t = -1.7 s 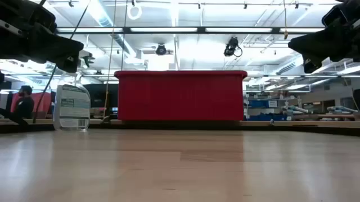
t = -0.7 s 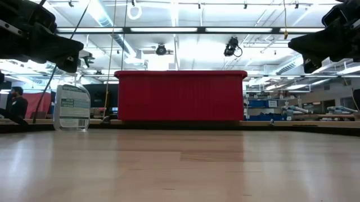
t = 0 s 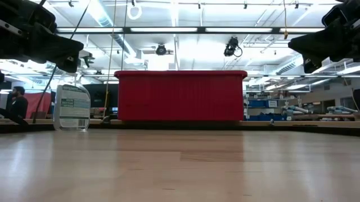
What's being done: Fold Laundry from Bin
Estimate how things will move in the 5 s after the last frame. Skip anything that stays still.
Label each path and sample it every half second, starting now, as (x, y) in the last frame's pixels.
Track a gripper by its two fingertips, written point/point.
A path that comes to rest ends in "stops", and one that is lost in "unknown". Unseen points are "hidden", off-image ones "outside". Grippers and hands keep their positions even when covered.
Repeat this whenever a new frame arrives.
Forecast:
robot's left gripper: (81, 47)/(80, 47) (81, 47)/(80, 47) (81, 48)/(80, 47) (81, 47)/(80, 47) (89, 45)/(88, 45) (95, 24)/(95, 23) (115, 38)/(115, 37) (127, 28)/(128, 28) (124, 35)/(125, 33) (121, 54)/(130, 48) (120, 56)/(129, 51)
robot's right gripper: (288, 45)/(286, 48) (288, 45)/(286, 48) (288, 45)/(286, 48) (288, 45)/(286, 48) (285, 34)/(283, 38) (281, 51)/(281, 55) (254, 27)/(255, 33) (222, 43)/(229, 50) (206, 64)/(214, 67) (197, 85)/(205, 89) (199, 95)/(201, 96)

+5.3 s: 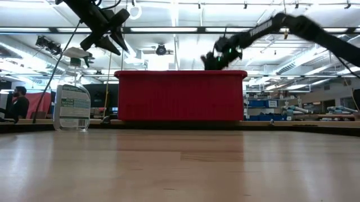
yellow T-shirt: hidden (202, 52) (216, 43) (232, 70) (230, 94) (230, 104) (230, 115) (217, 122) (178, 121) stops
robot's left gripper: (122, 54)/(128, 50) (138, 36)/(142, 30) (145, 20)/(148, 14) (145, 19)/(148, 11) (142, 22)/(145, 13) (151, 47)/(156, 37) (157, 65)/(167, 53) (148, 64)/(159, 50) (146, 70)/(157, 59) (143, 96)/(153, 88) (150, 128)/(157, 124)
robot's right gripper: (198, 77)/(198, 78) (203, 11)/(203, 12) outside (206, 19)/(207, 20) (197, 30)/(200, 35) (212, 30)/(219, 42) (236, 90)/(244, 97) (224, 130)/(232, 136) (199, 97)/(205, 109) (201, 94)/(209, 104) (201, 96)/(209, 106)

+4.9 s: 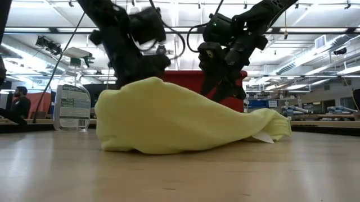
yellow T-shirt: (178, 121) (180, 121) (178, 119) (172, 112) (173, 93) (182, 84) (166, 90) (160, 93) (155, 97) (159, 84) (170, 91)
robot's left gripper: (148, 123)/(155, 118) (160, 135)/(161, 134) (155, 109)/(155, 109) (152, 56)/(152, 56) outside outside outside (151, 5)/(151, 5) (143, 14)/(143, 14) (136, 10)/(136, 10) (144, 21)/(144, 21)
robot's right gripper: (200, 95)/(208, 105) (204, 100)/(212, 108) (204, 100)/(212, 108) (198, 64)/(204, 74) (192, 7)/(193, 21) (190, 2)/(190, 16) (194, 37)/(198, 48) (166, 57)/(171, 69) (165, 47)/(165, 48) (196, 19)/(196, 19) (200, 13)/(200, 13)

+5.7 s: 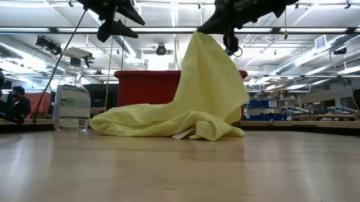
yellow T-shirt: (186, 102) (186, 92) (181, 89) (178, 87) (177, 85) (175, 86) (171, 91) (157, 81) (156, 81) (153, 89) (151, 96)
robot's left gripper: (139, 38)/(145, 25) (157, 37)/(160, 23) (176, 35)/(178, 19) (183, 30)/(185, 20) (186, 23)/(187, 8) (188, 9)/(188, 8) (186, 18)/(186, 16) outside outside outside (141, 19)/(141, 19)
robot's right gripper: (198, 31)/(198, 31) (194, 8)/(194, 8) (188, 7)/(188, 7) (187, 3)/(187, 3) outside (187, 4)/(187, 4) (188, 9)/(188, 12) (191, 30)/(194, 42) (179, 24)/(182, 36) (164, 46)/(167, 50) (187, 42)/(187, 42)

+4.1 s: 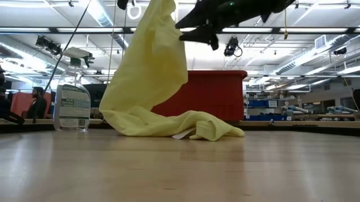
yellow T-shirt: (156, 81) (153, 91) (151, 95) (151, 92) (152, 89) (155, 86) (161, 83) (165, 78) (178, 68) (175, 56) (169, 55)
robot's left gripper: outside outside (143, 18)/(143, 18) (151, 5)/(151, 5) (153, 0)/(153, 0) outside outside outside outside outside outside
robot's right gripper: (174, 28)/(178, 39) (165, 50)/(166, 51) (192, 37)/(193, 37) (178, 45)/(182, 51) (160, 61)/(169, 59) (157, 58)/(166, 54) (168, 59)/(175, 56) (190, 21)/(190, 21) (209, 5)/(209, 5) outside outside

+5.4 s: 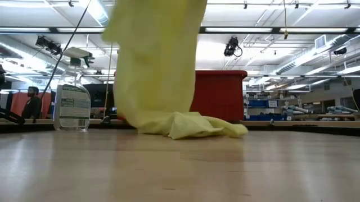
yellow T-shirt: (161, 70) (161, 76) (161, 80) (165, 87) (163, 81) (146, 62) (130, 62) (150, 55) (250, 67) (198, 76) (168, 81)
robot's left gripper: outside (145, 2)/(145, 2) (144, 15)/(144, 15) (154, 18)/(154, 18) (136, 25)/(136, 25) outside outside outside outside outside (67, 10)/(67, 10)
robot's right gripper: outside (195, 10)/(195, 11) (197, 18)/(197, 18) (197, 25)/(197, 26) (195, 27)/(195, 27) outside outside outside outside outside (157, 54)/(157, 54)

